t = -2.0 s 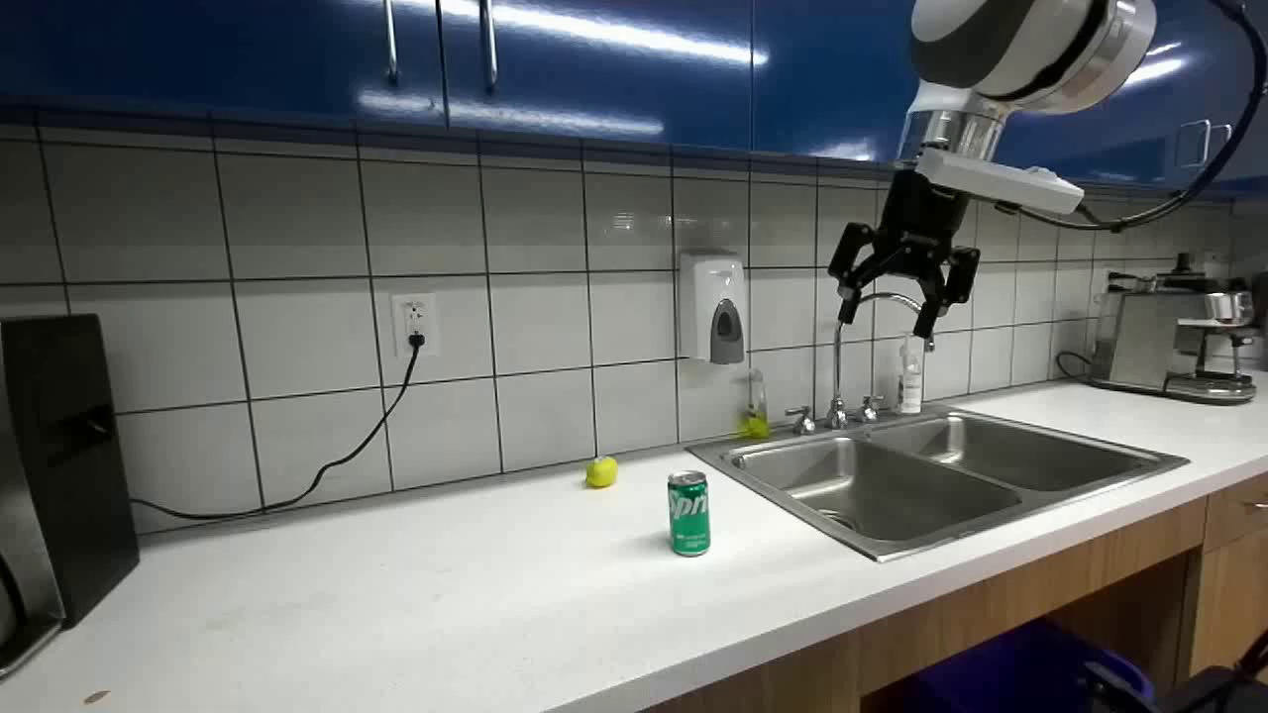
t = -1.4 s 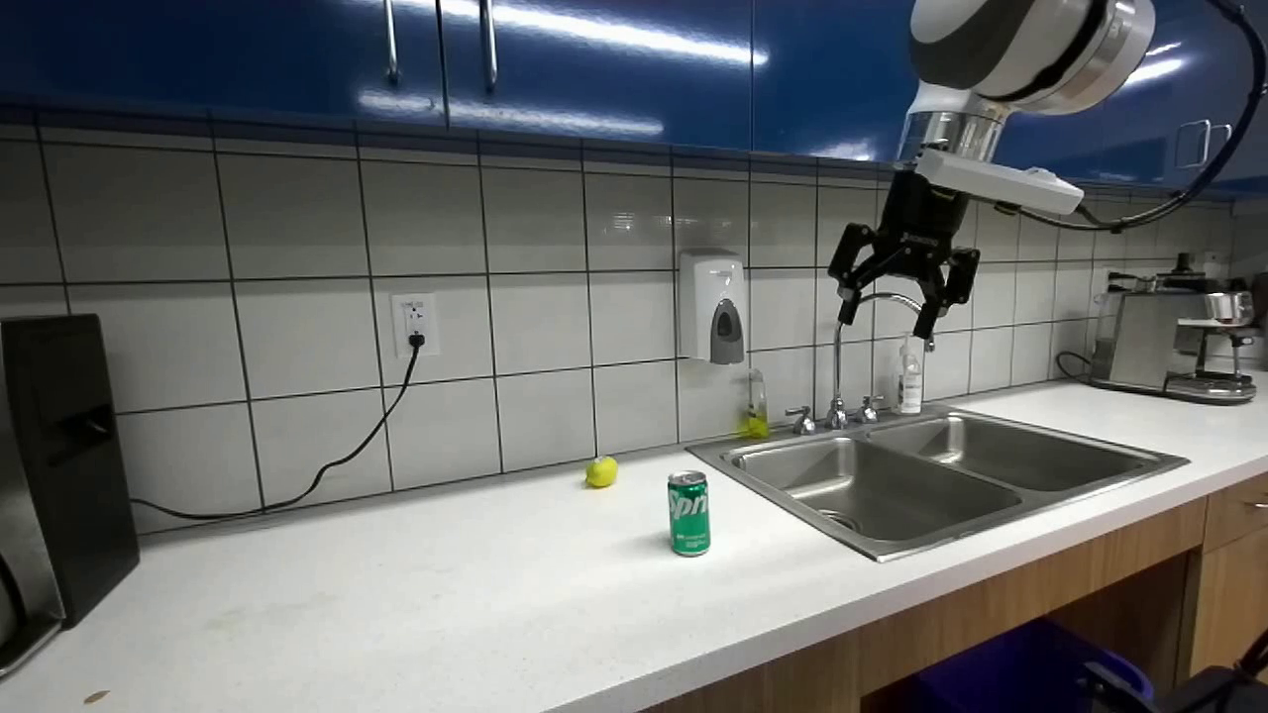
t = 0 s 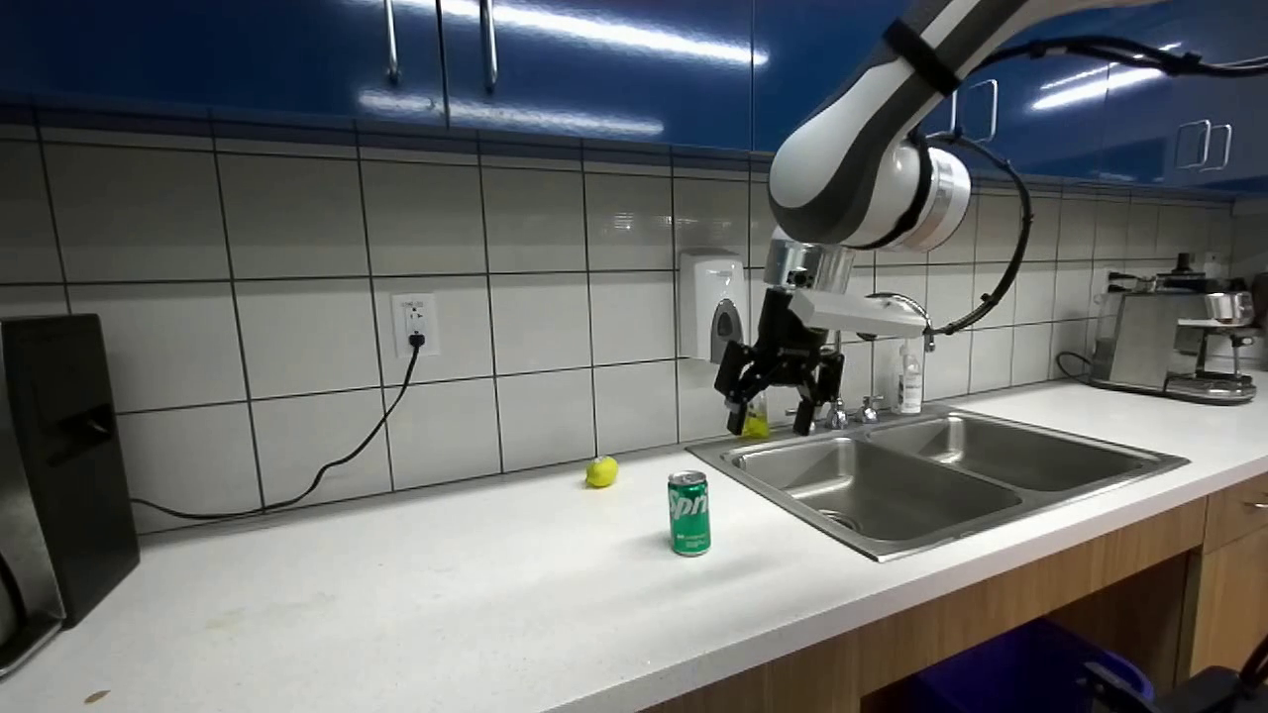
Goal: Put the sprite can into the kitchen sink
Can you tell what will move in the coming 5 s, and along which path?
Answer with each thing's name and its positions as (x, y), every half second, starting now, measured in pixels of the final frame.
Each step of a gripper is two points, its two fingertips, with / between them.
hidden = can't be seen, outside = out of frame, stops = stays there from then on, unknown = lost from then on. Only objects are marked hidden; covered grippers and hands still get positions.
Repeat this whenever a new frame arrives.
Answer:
gripper: (797, 430)/(738, 431) (746, 455)/(690, 460) (719, 463)/(668, 473) (716, 460)/(667, 473) (725, 465)/(676, 482) (717, 475)/(666, 491) (718, 484)/(667, 500) (712, 484)/(662, 500) (710, 487)/(660, 502) (704, 494)/(671, 505) (716, 492)/(683, 503)

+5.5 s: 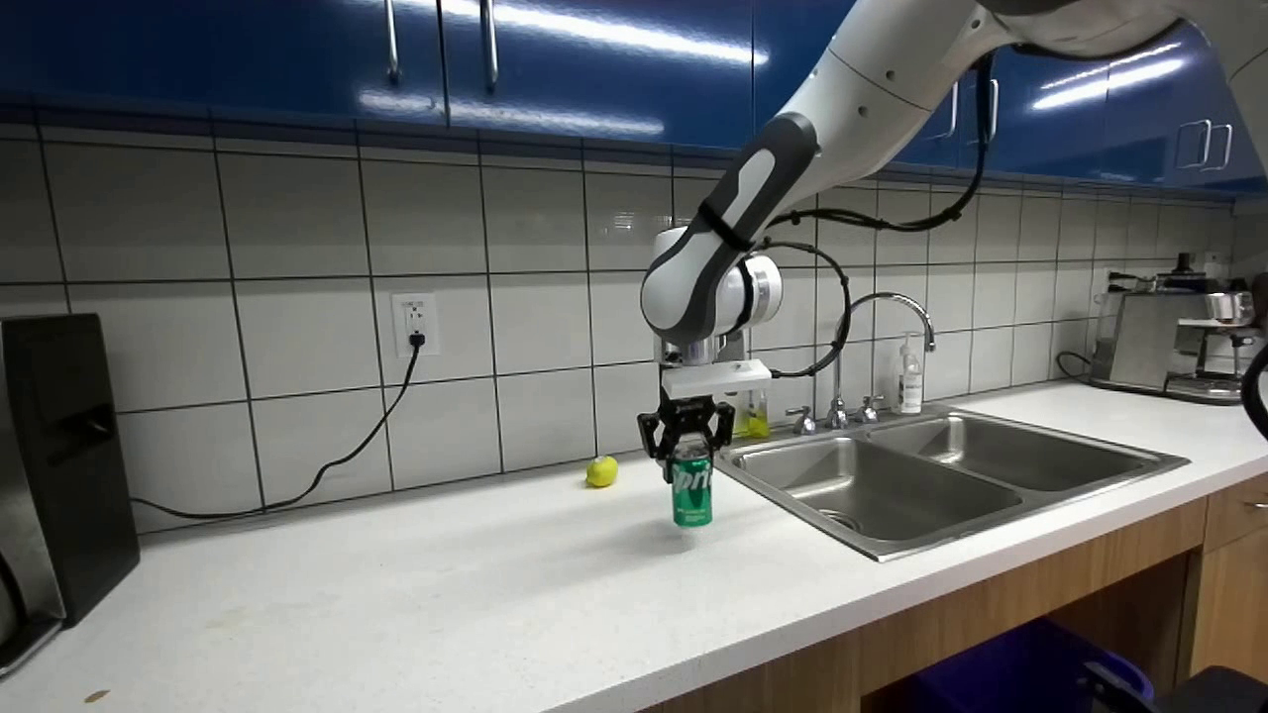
green Sprite can: (691, 485) (710, 469) (729, 454) (743, 442) (743, 442) (744, 442) (763, 446) (805, 446) (844, 454) (859, 470) (868, 492)
gripper: (705, 471)/(670, 479) (716, 439)/(681, 444) (743, 438)/(708, 443) (759, 430)/(724, 433) (760, 430)/(725, 432) (760, 431)/(725, 434) (780, 435)/(746, 438) (822, 436)/(788, 437) (863, 444)/(828, 445) (882, 459)/(847, 460) (886, 481)/(851, 481)

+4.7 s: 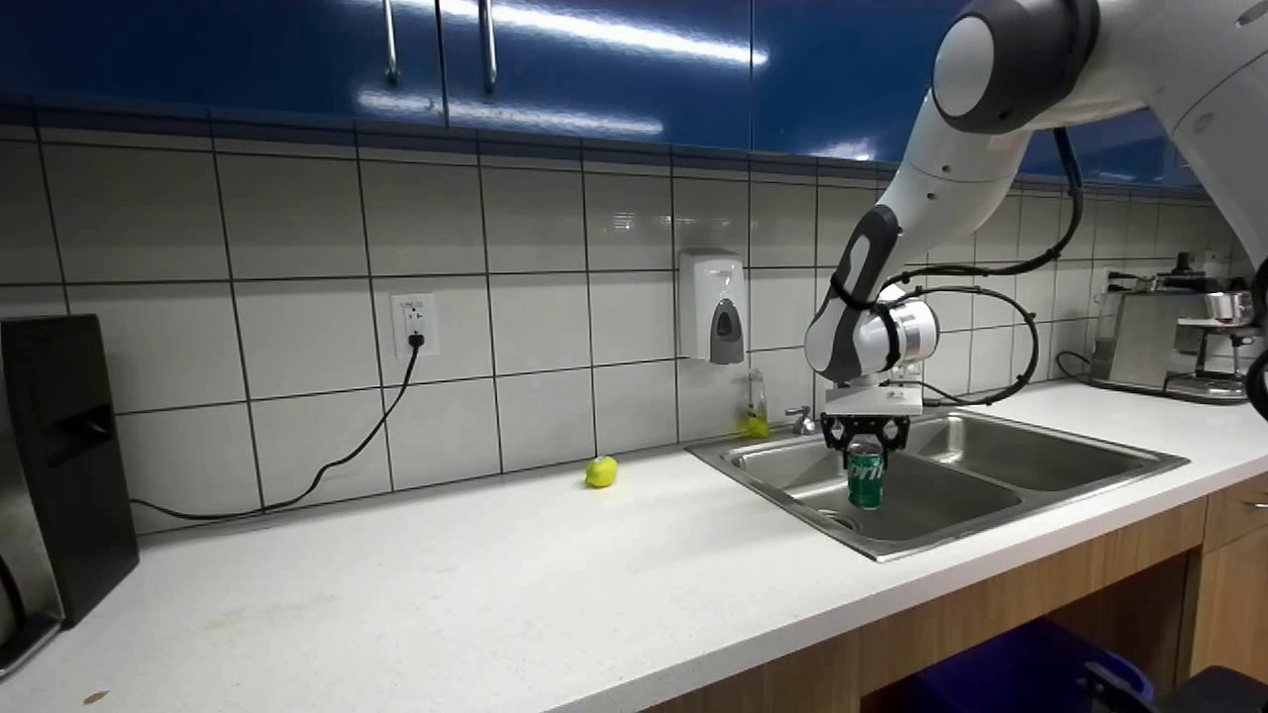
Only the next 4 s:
green Sprite can: (864, 475) (870, 500) (874, 519) stops
gripper: (883, 466)/(848, 467) (887, 490)/(853, 490) (892, 515)/(858, 514) (890, 518)/(856, 517) (894, 510)/(843, 509) (883, 488)/(834, 488) (874, 464)/(826, 466) (869, 448)/(818, 453) (878, 452)/(825, 459)

